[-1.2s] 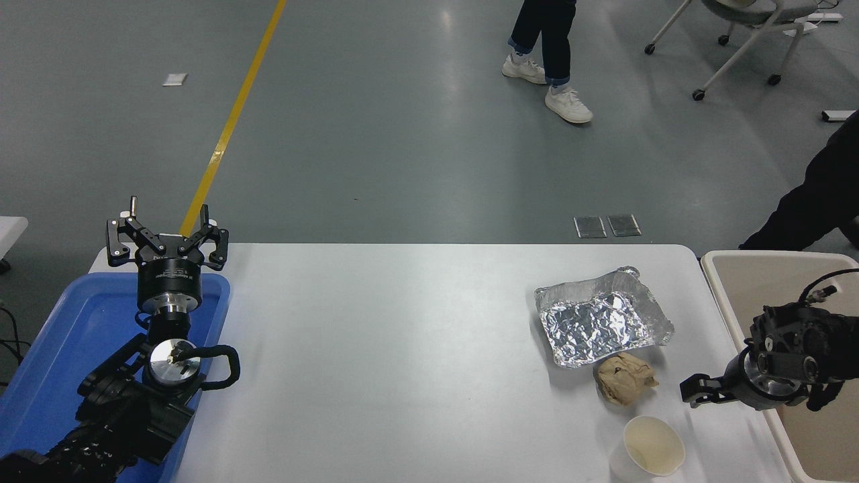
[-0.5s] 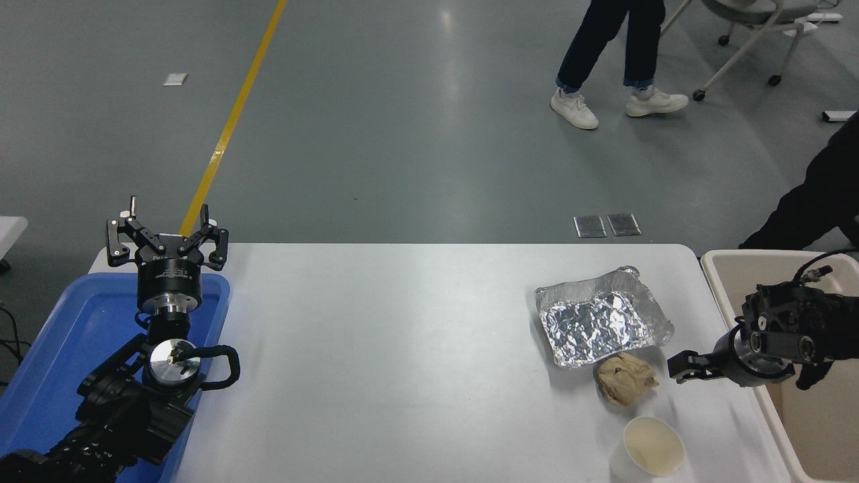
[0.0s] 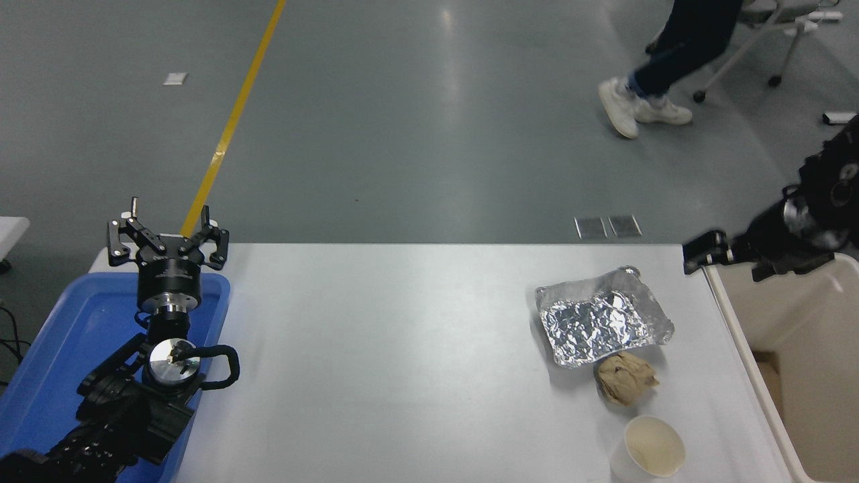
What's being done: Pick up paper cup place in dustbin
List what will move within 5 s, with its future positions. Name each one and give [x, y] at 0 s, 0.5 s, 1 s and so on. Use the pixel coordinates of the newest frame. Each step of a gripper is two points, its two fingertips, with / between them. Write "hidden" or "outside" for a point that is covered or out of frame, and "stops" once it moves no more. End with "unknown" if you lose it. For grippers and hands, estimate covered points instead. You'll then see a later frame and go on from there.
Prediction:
white paper cup: [647, 451] [647, 451] [647, 451] [647, 451] [647, 451] [654, 450] [683, 426] [756, 332] [829, 252] hidden [817, 335]
robot's right gripper: [691, 280]/[755, 287] [708, 253]/[781, 255] [681, 332]/[762, 332] [663, 397]/[739, 409] [672, 457]/[741, 465] [688, 464]/[688, 464] [703, 454]/[703, 454] [780, 351]/[780, 351] outside outside outside

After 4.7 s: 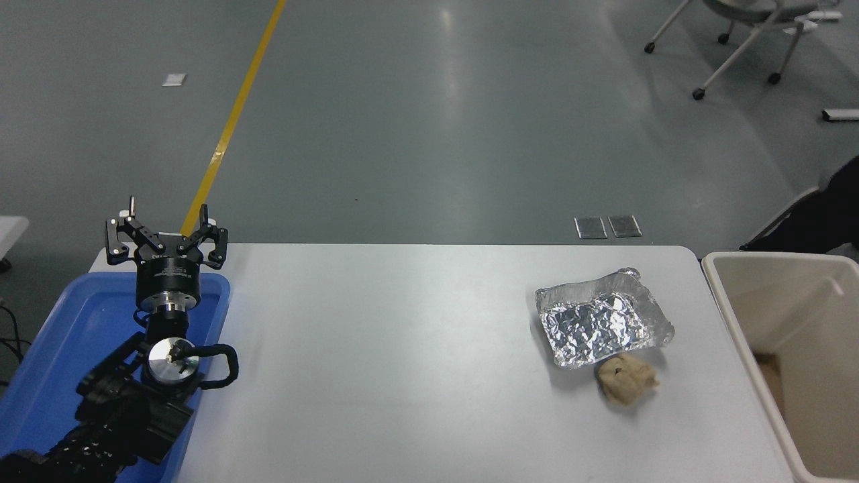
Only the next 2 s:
robot's right gripper: outside [832, 348]/[832, 348] [802, 340]/outside [804, 268]/outside [636, 283]/[704, 290]

